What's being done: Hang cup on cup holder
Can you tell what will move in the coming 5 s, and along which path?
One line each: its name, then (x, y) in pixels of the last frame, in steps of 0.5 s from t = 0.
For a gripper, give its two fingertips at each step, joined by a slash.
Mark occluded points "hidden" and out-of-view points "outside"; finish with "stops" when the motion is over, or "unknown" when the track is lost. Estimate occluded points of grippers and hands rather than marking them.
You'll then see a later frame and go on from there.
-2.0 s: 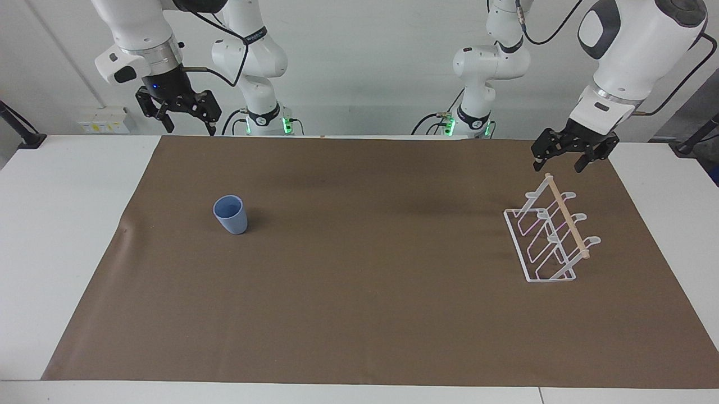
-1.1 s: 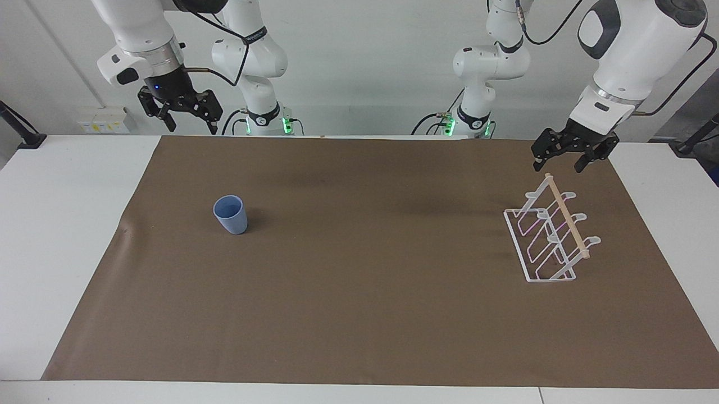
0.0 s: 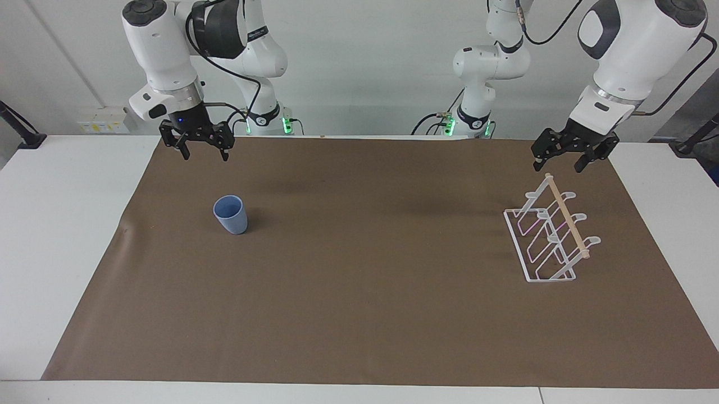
blue plastic cup: (230, 214) (230, 214) (230, 214) (230, 214) (230, 214) (231, 214) (232, 214) (231, 214) (228, 212) (217, 181) (235, 161)
robot's right gripper: (192, 171)/(228, 172) (201, 195)/(234, 196) (203, 203)/(234, 204) (202, 208)/(232, 210) (202, 208)/(233, 210) (208, 210)/(232, 211) (219, 212)/(224, 212) (220, 212)/(222, 213) (216, 210)/(217, 210) (201, 178)/(203, 178) (216, 158)/(218, 158)

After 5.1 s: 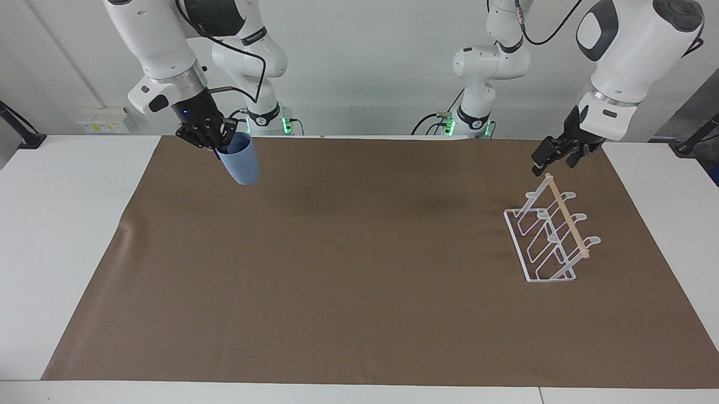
blue plastic cup: (238, 158) (263, 153) (293, 142) (356, 119) (390, 106) (417, 95) (421, 92) (417, 94) (419, 97) (433, 112) (440, 120)
robot's left gripper: (539, 172)/(571, 164) (528, 178)/(533, 158) (522, 181)/(505, 152) (475, 166)/(464, 137) (446, 135)/(438, 108) (440, 120)/(433, 94) (435, 120)/(429, 98) (432, 119)/(427, 100) (432, 119)/(427, 100) (448, 131)/(442, 111) (483, 157)/(474, 138)
robot's right gripper: (221, 157)/(223, 157) (266, 151)/(268, 151) (314, 141)/(316, 140) (357, 123)/(359, 121) (389, 111)/(390, 109) (405, 102)/(407, 101) (404, 105)/(405, 104) (402, 105)/(404, 104) (397, 110)/(409, 97) (385, 114)/(413, 86) (366, 130)/(397, 101)

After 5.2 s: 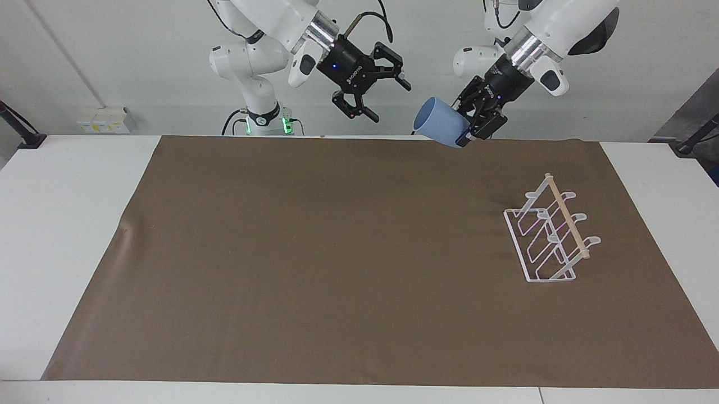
blue plastic cup: (442, 122) (500, 148) (568, 182) (583, 208) (581, 219) (577, 223) (573, 224) (575, 224) (577, 226) (573, 230) (558, 242)
robot's left gripper: (508, 164)/(500, 146) (568, 177)/(562, 160) (606, 195)/(604, 175) (601, 223)/(602, 201) (601, 232)/(604, 210) (591, 234)/(594, 213) (589, 236)/(593, 214) (590, 236)/(594, 214) (596, 236)/(600, 215) (588, 240)/(593, 219) (576, 242)/(583, 222)
robot's right gripper: (350, 141)/(382, 114) (294, 164)/(330, 145) (225, 164)/(266, 150) (201, 147)/(242, 142) (203, 138)/(243, 139) (208, 138)/(247, 138) (207, 138)/(246, 139) (196, 141)/(235, 141) (190, 144)/(229, 143) stops

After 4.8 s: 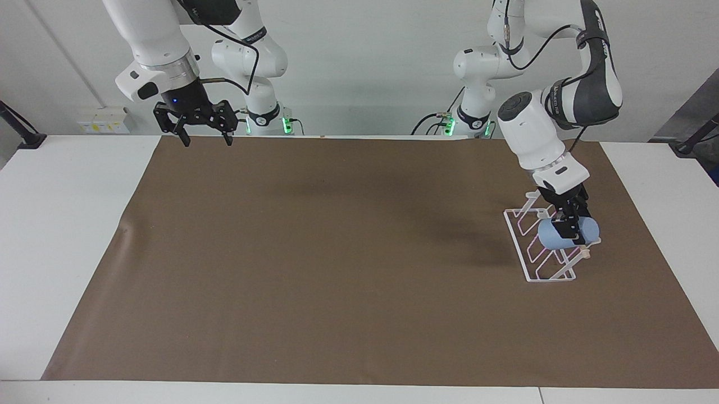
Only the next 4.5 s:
blue plastic cup: (568, 232) (545, 253) stops
robot's left gripper: (581, 242)/(587, 221) (574, 243)/(583, 216) (578, 243)/(587, 216) (567, 234)/(580, 209) (558, 193)/(586, 176) (565, 169)/(596, 158) (564, 163)/(598, 158) (556, 155)/(593, 153) (552, 153)/(590, 152) (560, 141)/(599, 141)

